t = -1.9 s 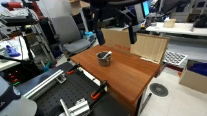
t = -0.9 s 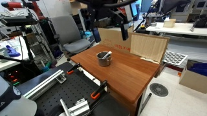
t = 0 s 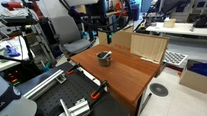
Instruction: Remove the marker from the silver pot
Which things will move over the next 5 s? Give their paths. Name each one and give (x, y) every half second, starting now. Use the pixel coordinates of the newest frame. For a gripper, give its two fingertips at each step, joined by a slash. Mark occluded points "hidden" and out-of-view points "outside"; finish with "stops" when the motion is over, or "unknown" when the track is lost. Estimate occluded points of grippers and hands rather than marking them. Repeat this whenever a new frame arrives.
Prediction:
white marker with black cap: (105, 57) (105, 57) (105, 57) (105, 57) (105, 57) (105, 57) (106, 57) (107, 56) (107, 55) (106, 52) (99, 48)
gripper: (109, 43)/(93, 41) (109, 44)/(95, 42) (109, 46)/(97, 44) (110, 50)/(99, 47) (112, 52)/(102, 49) (113, 54)/(104, 51) (113, 55)/(107, 53) (112, 54)/(109, 53) (112, 52)/(110, 51) (112, 45)/(109, 45) (106, 33)/(103, 33)

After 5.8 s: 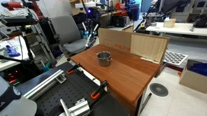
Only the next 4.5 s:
white marker with black cap: (88, 43) (91, 46) (94, 50) (96, 52) (99, 51) (100, 52) (102, 54) stops
gripper: (93, 37)/(90, 37) (95, 44)/(92, 44) (95, 46)/(93, 46) (100, 48)/(98, 48) (102, 47)/(100, 48) (103, 48)/(100, 49) (105, 45)/(98, 49) (106, 43)/(97, 48) (102, 33)/(93, 38) (99, 28)/(90, 33)

